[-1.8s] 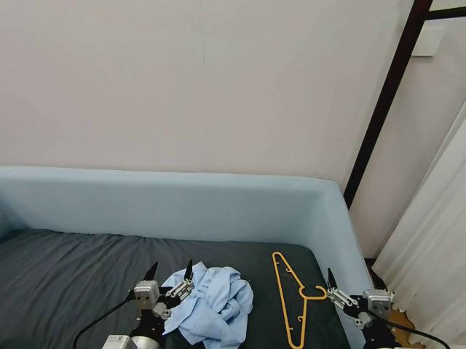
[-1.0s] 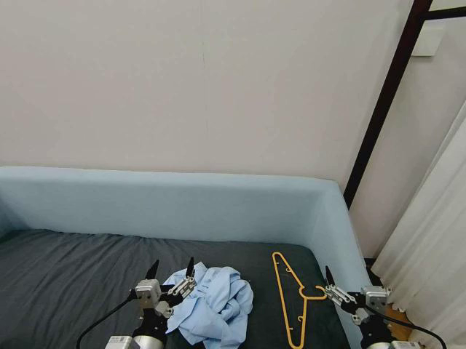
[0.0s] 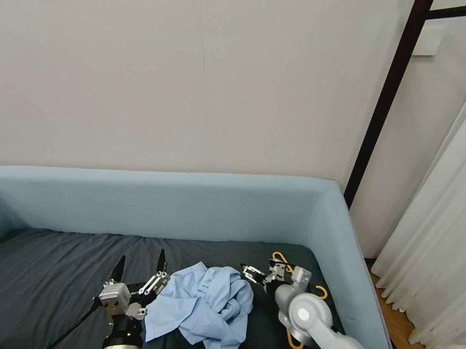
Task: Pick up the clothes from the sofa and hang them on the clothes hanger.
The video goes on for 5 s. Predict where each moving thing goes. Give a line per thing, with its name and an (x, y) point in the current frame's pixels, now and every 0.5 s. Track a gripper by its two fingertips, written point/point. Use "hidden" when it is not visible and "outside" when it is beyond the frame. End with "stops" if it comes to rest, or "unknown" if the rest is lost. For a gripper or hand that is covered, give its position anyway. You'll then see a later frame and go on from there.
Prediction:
light blue shirt: (205, 306) (205, 306) (205, 306) (207, 301) (224, 264) (241, 226) (260, 212) (263, 276) (265, 289) stops
robot's left gripper: (124, 258)/(160, 251) (121, 253)/(157, 245) (120, 254)/(156, 245) (122, 255)/(157, 247) (115, 259)/(152, 249) (105, 261)/(142, 249) (104, 260)/(141, 248) (99, 266)/(136, 253) (100, 270)/(136, 258) (92, 274)/(128, 265) (82, 275)/(120, 265)
robot's right gripper: (262, 275)/(243, 265) (236, 276)/(217, 265) (233, 280)/(219, 273) (230, 273)/(228, 272) (229, 245)/(229, 245) (240, 165)/(240, 165) (239, 102)/(239, 102) (253, 232)/(253, 232) (275, 224)/(263, 222) (276, 234)/(253, 239) (250, 272)/(232, 290)

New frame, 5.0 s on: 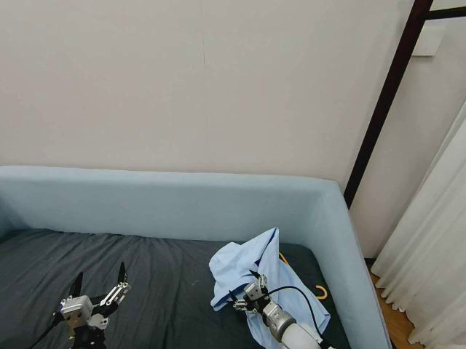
light blue shirt: (265, 290) (267, 288) (269, 286) (271, 284) (244, 214) (225, 182) (224, 236) (221, 250) stops
robot's left gripper: (82, 275)/(120, 265) (83, 276)/(121, 265) (84, 278)/(122, 266) (89, 276)/(125, 265) (91, 270)/(127, 259) (92, 267)/(128, 256) (126, 260)/(160, 262) (157, 251)/(187, 260) (159, 254)/(186, 262) (175, 250)/(193, 255) (184, 244)/(202, 248)
robot's right gripper: (250, 272)/(232, 290) (252, 276)/(243, 286) (244, 272)/(244, 272) (245, 216)/(245, 216) (252, 113)/(252, 113) (242, 38)/(242, 38) (226, 193)/(226, 193) (209, 194)/(209, 194) (196, 194)/(196, 194) stops

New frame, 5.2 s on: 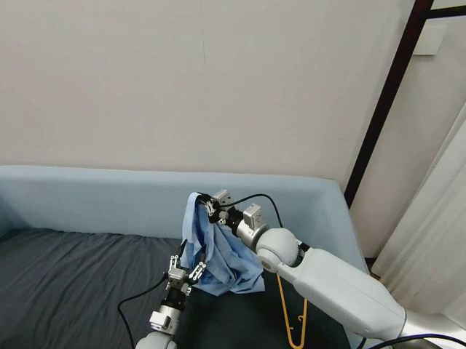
light blue shirt: (218, 250) (218, 251) (217, 253) (213, 258) (211, 267) stops
robot's left gripper: (186, 242)/(203, 246) (192, 243)/(196, 244) (180, 242)/(180, 242) (172, 251)/(172, 251) (161, 259)/(161, 259) (164, 255)/(164, 255) (162, 250)/(162, 250) (158, 249)/(158, 249) stops
robot's right gripper: (199, 195)/(199, 195) (200, 195)/(200, 195) (203, 196)/(203, 196) (215, 202)/(209, 207) (231, 221)/(217, 237) (238, 248)/(220, 260) (231, 283)/(211, 278) (221, 285)/(204, 272) (221, 299)/(205, 285) (217, 297)/(207, 287) (213, 289)/(212, 288)

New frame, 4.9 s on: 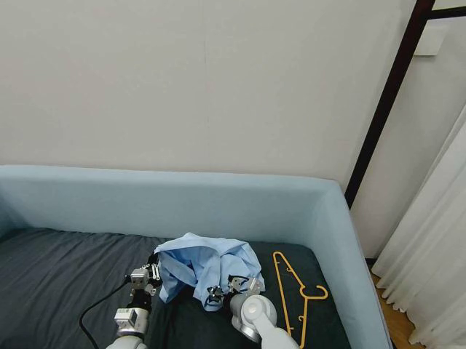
light blue shirt: (210, 270) (203, 261) (201, 224) (178, 212) (181, 233) (185, 245) (189, 253) (197, 281) (194, 283) stops
robot's left gripper: (155, 251)/(156, 251) (150, 240)/(150, 240) (135, 181)/(135, 181) (101, 99)/(101, 99) (121, 125)/(122, 125) (94, 92)/(94, 92) (123, 149)/(123, 149) (143, 209)/(143, 209) (143, 208)/(143, 208) (147, 210)/(147, 210) (144, 207)/(144, 207)
robot's right gripper: (213, 292)/(210, 289) (218, 249)/(218, 249) (234, 146)/(234, 146) (244, 103)/(244, 103) (230, 142)/(230, 142) (238, 111)/(237, 111) (224, 172)/(224, 172) (231, 222)/(231, 222) (280, 253)/(268, 256) (313, 298)/(290, 298) (315, 305)/(291, 300)

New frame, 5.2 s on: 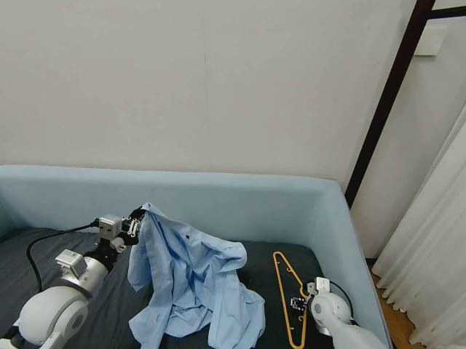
light blue shirt: (194, 282) (193, 282) (192, 281) (192, 280) (191, 279) (193, 281) (193, 284) (188, 284) (184, 275) (186, 263) (188, 259)
orange clothes hanger: (297, 300) (296, 300) (294, 289) (285, 259) (258, 245) (245, 255) (222, 240) (206, 235) (198, 227) (204, 210) (208, 200)
robot's left gripper: (144, 207)/(145, 207) (143, 205)/(143, 205) (143, 203)/(143, 203) (142, 203)/(142, 203) (139, 200)/(139, 200) (149, 203)/(149, 203) (160, 217)/(160, 217) (179, 231)/(179, 231) (196, 247)/(196, 247) (194, 244)/(194, 244) (204, 245)/(204, 245)
robot's right gripper: (313, 306)/(294, 301) (310, 307)/(304, 306) (307, 296)/(305, 295) (298, 256)/(297, 256) (284, 249)/(283, 250) (266, 250)/(265, 251) (238, 239)/(238, 240) (227, 229)/(226, 230) (220, 221)/(219, 222) (227, 205)/(226, 206) (235, 193)/(234, 194)

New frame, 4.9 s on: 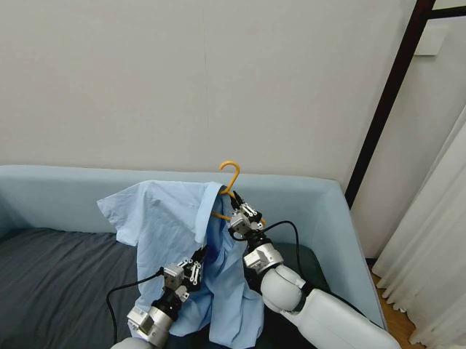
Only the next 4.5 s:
light blue shirt: (189, 258) (187, 262) (190, 268) (189, 272) stops
orange clothes hanger: (208, 199) (206, 205) (205, 208) (202, 211) (201, 211) (203, 208) stops
robot's left gripper: (205, 246)/(205, 246) (191, 236)/(201, 239) (162, 219)/(185, 238) (142, 186)/(154, 214) (171, 190)/(174, 215) (176, 206)/(176, 219) (174, 212)/(174, 213) (174, 215)/(174, 216) (179, 209)/(177, 221) (176, 211)/(175, 220)
robot's right gripper: (234, 194)/(233, 195) (231, 197)/(230, 197) (234, 199)/(233, 200) (229, 205)/(228, 206) (226, 204)/(225, 205) (229, 201)/(229, 202) (234, 197)/(233, 198) (232, 197)/(231, 198) (228, 200)/(227, 202) (231, 197)/(230, 198)

